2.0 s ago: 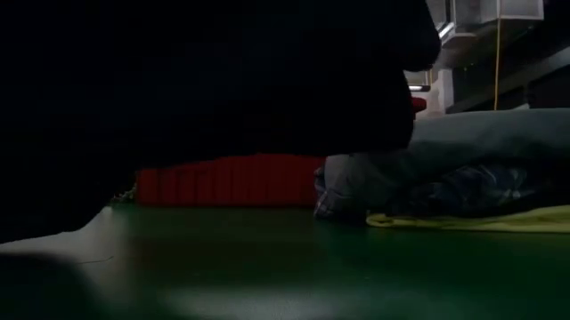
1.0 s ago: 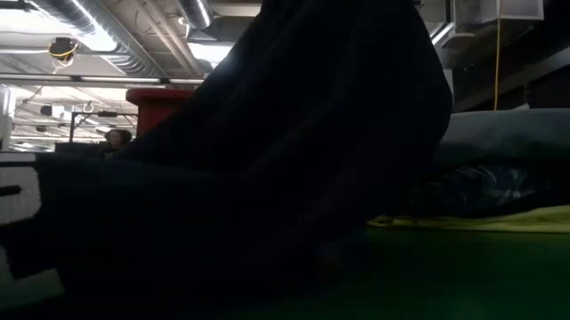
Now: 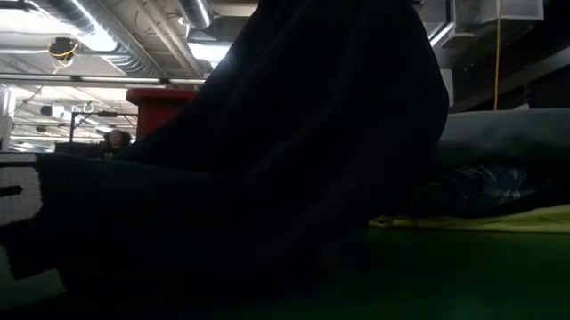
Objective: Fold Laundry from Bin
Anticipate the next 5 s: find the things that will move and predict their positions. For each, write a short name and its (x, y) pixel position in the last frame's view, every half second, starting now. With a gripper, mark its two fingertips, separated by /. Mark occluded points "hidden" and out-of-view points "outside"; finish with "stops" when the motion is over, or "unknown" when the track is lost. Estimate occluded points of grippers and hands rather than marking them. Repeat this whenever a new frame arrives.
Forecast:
navy Puma garment: (249, 169) (249, 169) (249, 169) (254, 167) (260, 165) (241, 151) (204, 129) (184, 112) (151, 146) (109, 214) (120, 224)
right gripper: outside outside outside outside outside outside outside (325, 21)/(336, 21) (320, 36)/(330, 36) (320, 44)/(327, 44) outside

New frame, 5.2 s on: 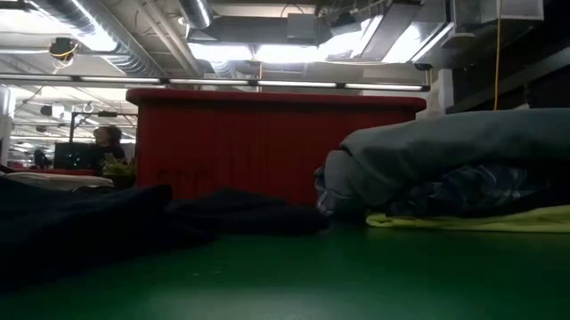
navy Puma garment: (120, 224) (120, 224) (120, 224) (120, 224) (120, 224) (120, 224) (110, 183) (100, 134) (117, 108) (150, 88) (167, 83)
right gripper: outside (0, 142)/(94, 189) (67, 222)/(130, 217) (82, 216)/(122, 214) (85, 213)/(113, 212) (87, 211)/(105, 211) outside outside outside outside outside

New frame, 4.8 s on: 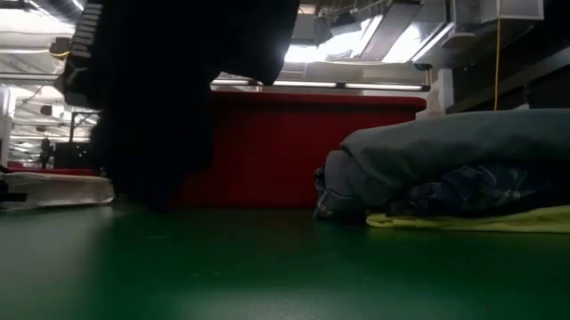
navy Puma garment: (169, 76) (164, 95) (156, 137) (145, 212) (142, 227) (142, 227) (146, 209) (179, 183) (183, 209) (178, 249) (178, 249)
right gripper: outside outside outside outside outside (193, 156)/(208, 164) (288, 246)/(308, 255) (358, 256)/(379, 265) (349, 206)/(366, 211) (324, 147)/(336, 148) (159, 178)/(183, 188)

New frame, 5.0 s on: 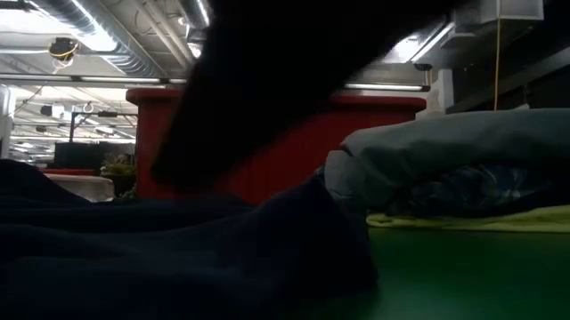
navy Puma garment: (178, 249) (200, 253) (219, 253) (227, 253) stops
right gripper: (159, 178)/(183, 188) (370, 276)/(405, 284) outside (227, 36)/(249, 37) (203, 95)/(212, 98) (220, 140)/(226, 140) (216, 196)/(225, 196) (218, 202)/(225, 205) stops

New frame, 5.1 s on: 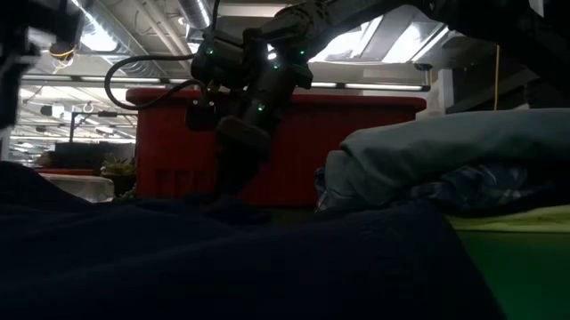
navy Puma garment: (227, 253) (227, 253) (227, 255) (230, 256) (226, 251) (186, 226) (146, 201) (165, 185) (200, 172) (234, 158) (240, 156)
right gripper: (218, 206)/(224, 209) (218, 206)/(224, 209) (218, 206)/(224, 209) (218, 206)/(224, 209) (221, 197)/(228, 199) (236, 150)/(244, 152) (251, 103)/(260, 105) outside outside outside outside

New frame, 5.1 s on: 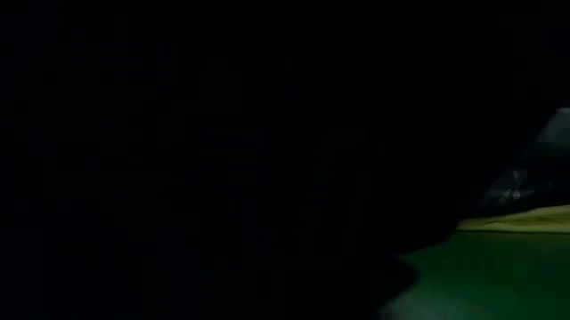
navy Puma garment: (240, 156) (240, 156) (240, 156) (243, 156) (243, 156) (240, 156) (245, 156) (255, 156) (264, 156) stops

